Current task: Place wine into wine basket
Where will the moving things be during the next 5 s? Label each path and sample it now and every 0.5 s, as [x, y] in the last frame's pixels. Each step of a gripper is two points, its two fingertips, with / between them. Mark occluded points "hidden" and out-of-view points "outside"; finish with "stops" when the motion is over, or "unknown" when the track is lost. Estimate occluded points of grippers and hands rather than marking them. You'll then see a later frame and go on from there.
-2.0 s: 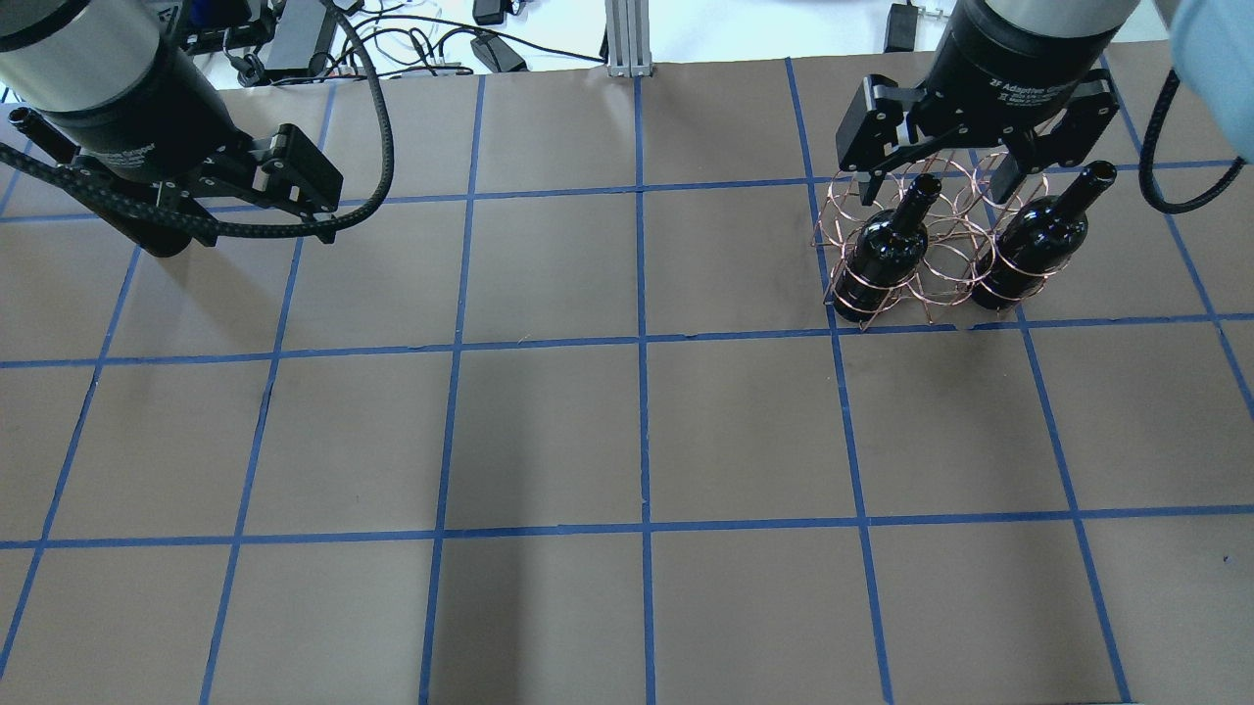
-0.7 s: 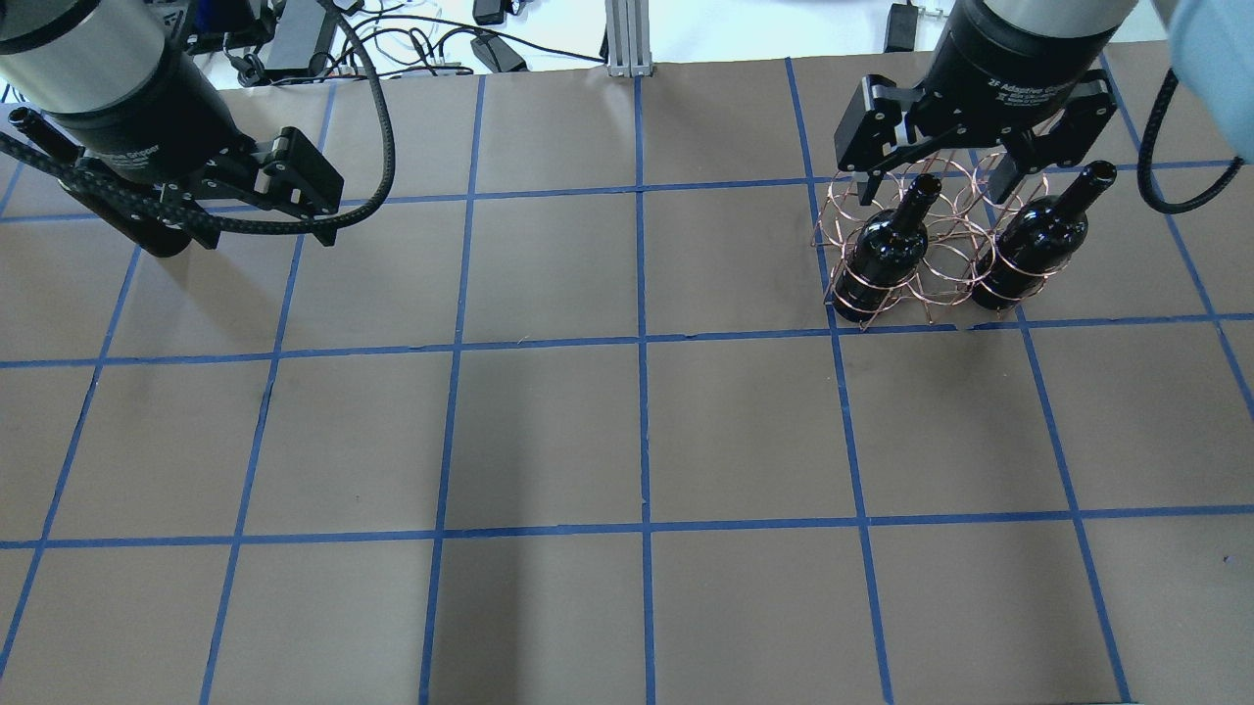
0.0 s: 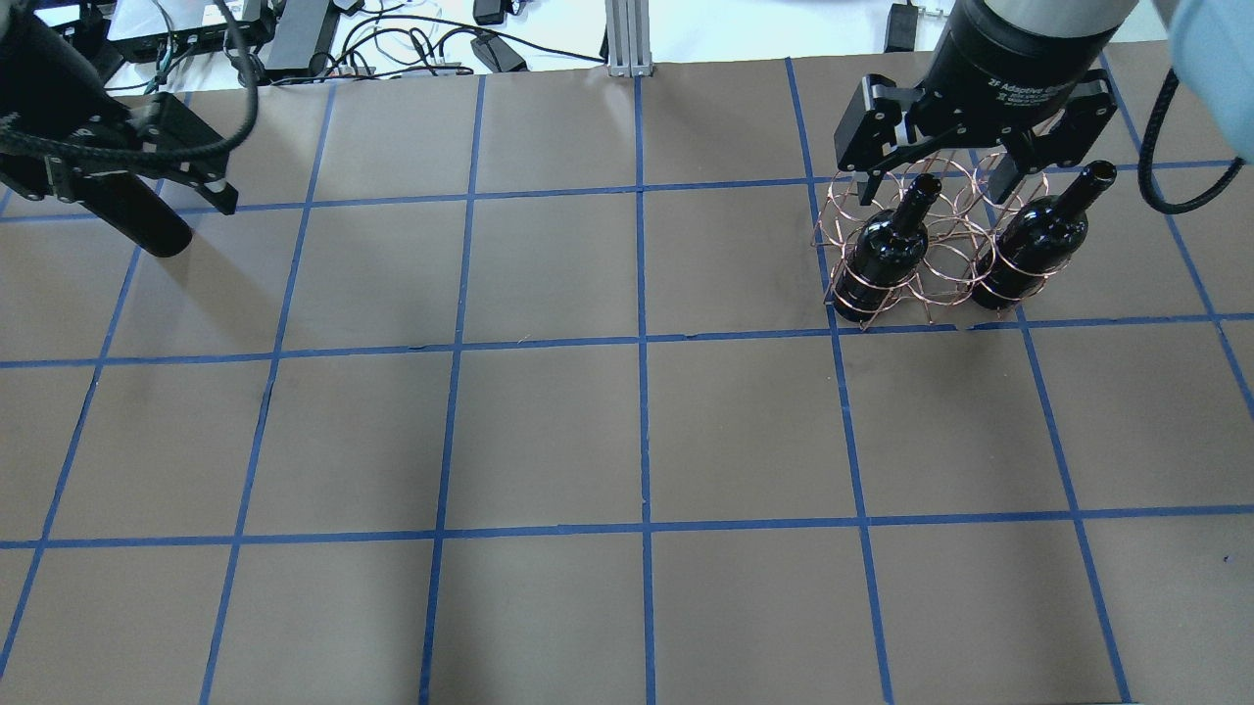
dark wine bottle: [118, 194] [118, 194] [118, 194] [118, 194] [118, 194] [118, 194] [118, 194] [118, 194] [118, 193] [121, 185] [137, 175]
robot's left gripper: [130, 217]/[232, 207] outside/[63, 151] outside/[5, 136] outside/[9, 138] outside/[42, 138] outside/[60, 143] [10, 143]/[76, 144] [19, 144]/[78, 144] [41, 146]/[67, 147] [45, 145]/[67, 145] [59, 122]/[83, 124]

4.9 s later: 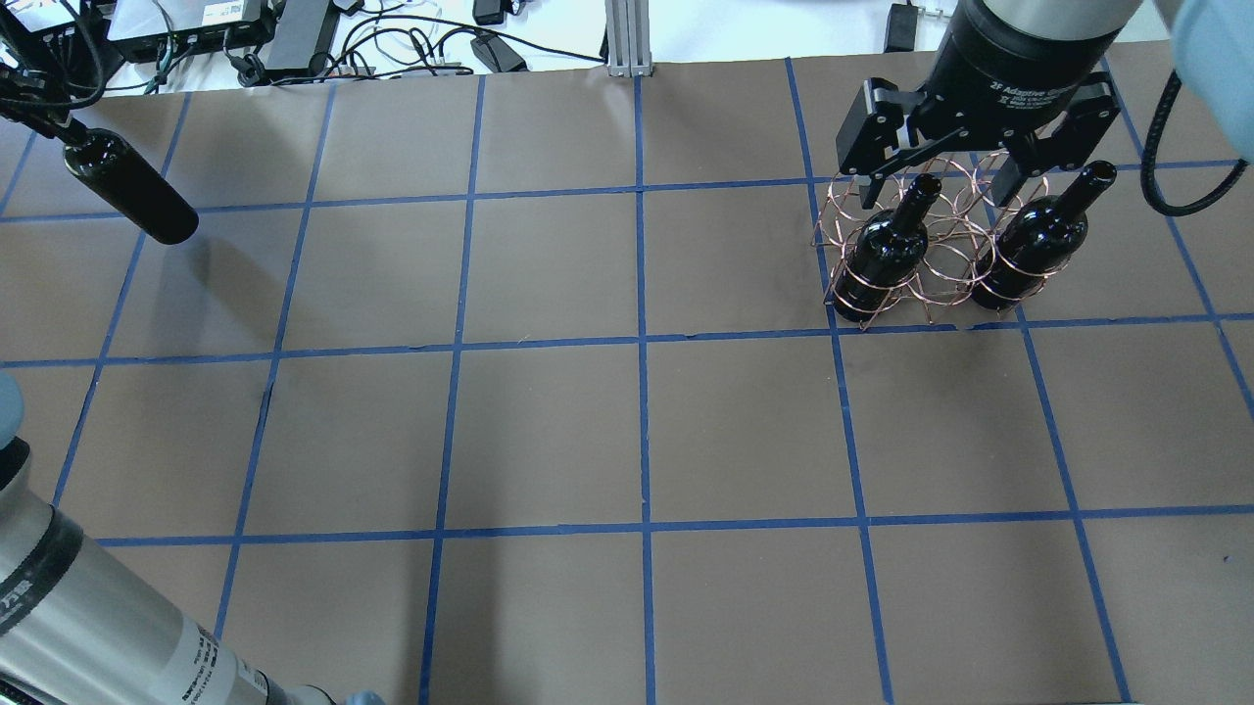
dark wine bottle: [123, 178] [203, 156] [317, 178] [420, 234] [438, 291] [448, 323] [455, 328] [456, 332] stops
robot's left gripper: [53, 129]/[76, 131] [130, 96]/[156, 97] [247, 122]/[274, 118] [366, 182]/[394, 176] [393, 246]/[421, 242] [413, 277]/[441, 276] [417, 280]/[445, 279] [419, 283]/[448, 282] [395, 279]/[465, 276] [341, 231]/[432, 225] [176, 175]/[275, 166]
robot's right gripper: [871, 201]/[992, 201] [870, 201]/[991, 201] [869, 201]/[990, 201] [869, 201]/[990, 201] [869, 201]/[990, 201] [868, 202]/[989, 202] [868, 202]/[989, 202] [868, 202]/[989, 202] [868, 199]/[989, 199] [861, 166]/[980, 168] [827, 122]/[936, 132]

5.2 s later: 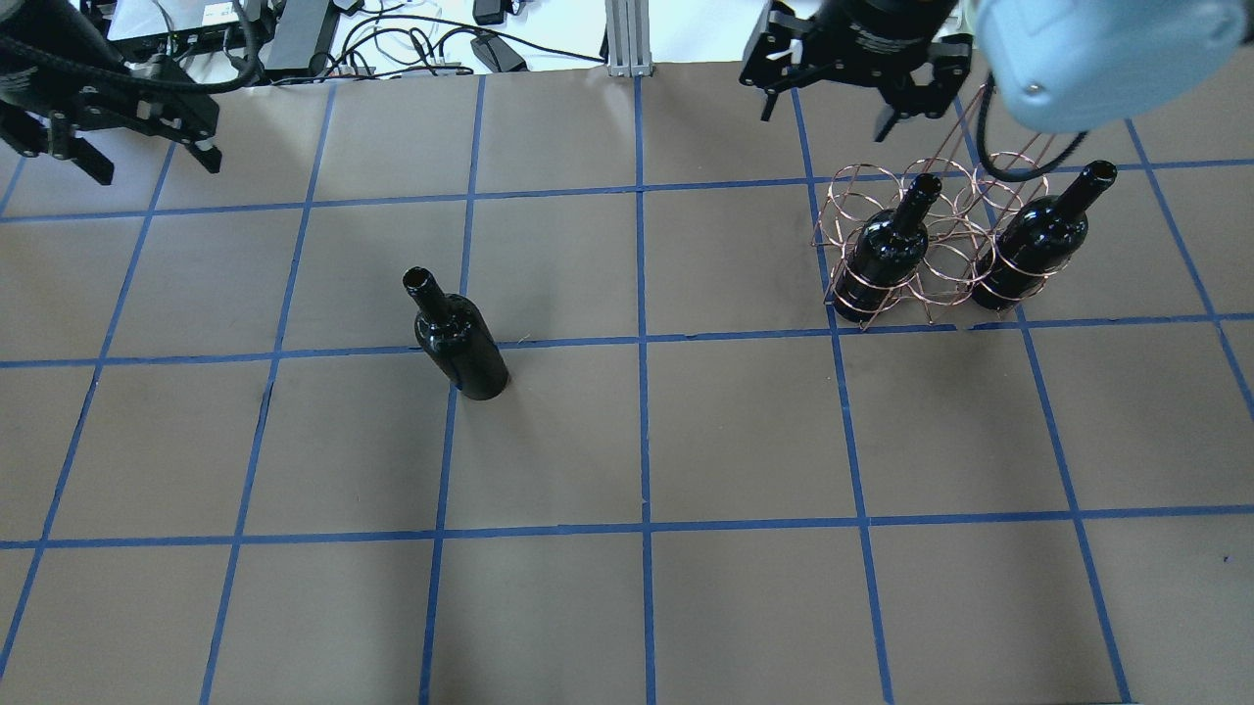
dark wine bottle: [458, 339] [458, 339] [458, 339] [458, 339] [458, 339] [446, 342] [433, 344] stops
robot's left gripper: [107, 179]/[207, 168] outside/[87, 197] outside/[55, 222] outside/[53, 229] outside/[54, 230] outside/[55, 231] outside/[56, 231] outside/[61, 228] outside/[64, 227] outside/[76, 222] [2, 220]/[99, 219]
robot's right gripper: [777, 111]/[881, 131] [559, 109]/[648, 145] [437, 215]/[516, 249] [404, 250]/[482, 277] [410, 266]/[473, 284] [418, 271]/[457, 283] [436, 281]/[454, 285] [445, 285]/[454, 287] [420, 257]/[463, 270] [370, 216]/[453, 252] [370, 245]/[444, 275]

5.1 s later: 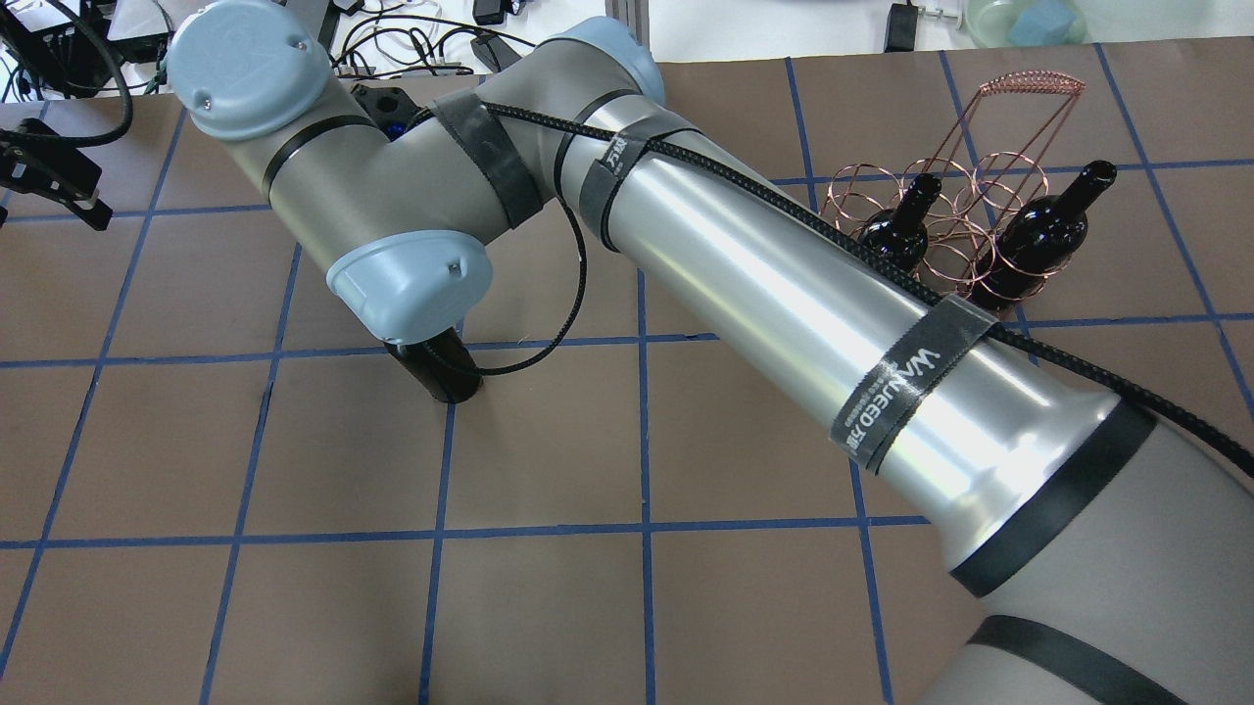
dark wine bottle: [429, 345] [429, 345] [428, 345] [422, 342] [425, 326] [457, 307] [648, 308] [851, 309] [978, 273] [997, 235] [998, 209]
robot's left gripper: [4, 222]/[101, 221] [12, 230]/[108, 230] [13, 231]/[109, 230] [10, 234]/[106, 234] [13, 242]/[108, 241] [15, 242]/[109, 241] [22, 240]/[115, 238] [15, 242]/[109, 240] [14, 244]/[108, 241] [12, 245]/[107, 243] [2, 248]/[100, 247]
robot's right gripper: [372, 248]/[445, 278] [375, 283]/[443, 307] [386, 296]/[433, 311] [396, 299]/[425, 309] [397, 292]/[425, 302] [496, 235]/[528, 243] [693, 224]/[729, 229] [863, 245]/[903, 244] [992, 218]/[1032, 212] [1029, 182]/[1065, 174] [1032, 146]/[1066, 137]

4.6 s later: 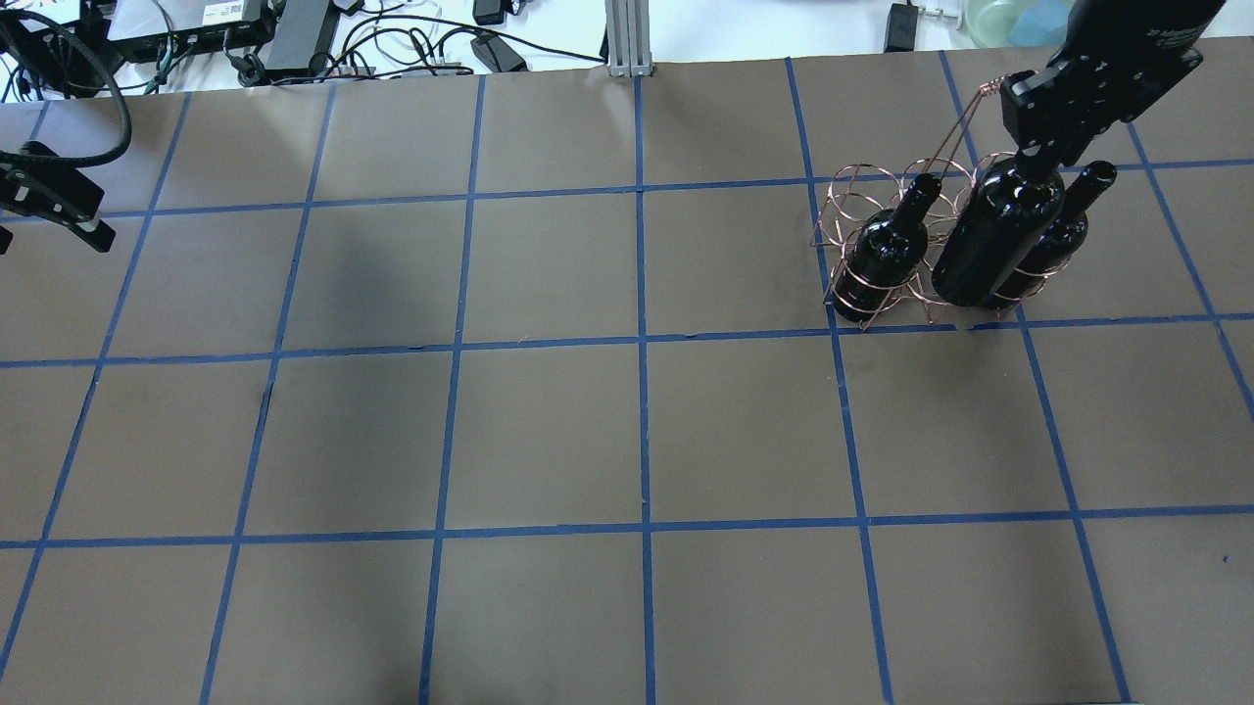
dark wine bottle: [1001, 223] [997, 203] [992, 192] [986, 201] [974, 218] [970, 231] [968, 239] stops
robot's left gripper: [10, 246]/[105, 243] [1, 250]/[101, 247] [81, 232]/[187, 228] [131, 232]/[242, 222] [211, 239]/[318, 235] [230, 243]/[335, 246] [225, 243]/[331, 246] [223, 244]/[330, 247] [220, 243]/[328, 246] [230, 244]/[336, 245] [232, 242]/[338, 243]
robot's right gripper: [1032, 170]/[1068, 161] [1031, 139]/[1066, 130] [1026, 136]/[1058, 126] [1020, 144]/[1052, 134] [995, 164]/[1024, 154] [990, 171]/[1019, 162] [984, 152]/[1059, 123] [1025, 116]/[1134, 84] [956, 121]/[1086, 109] [886, 174]/[1011, 167] [884, 176]/[1009, 167]

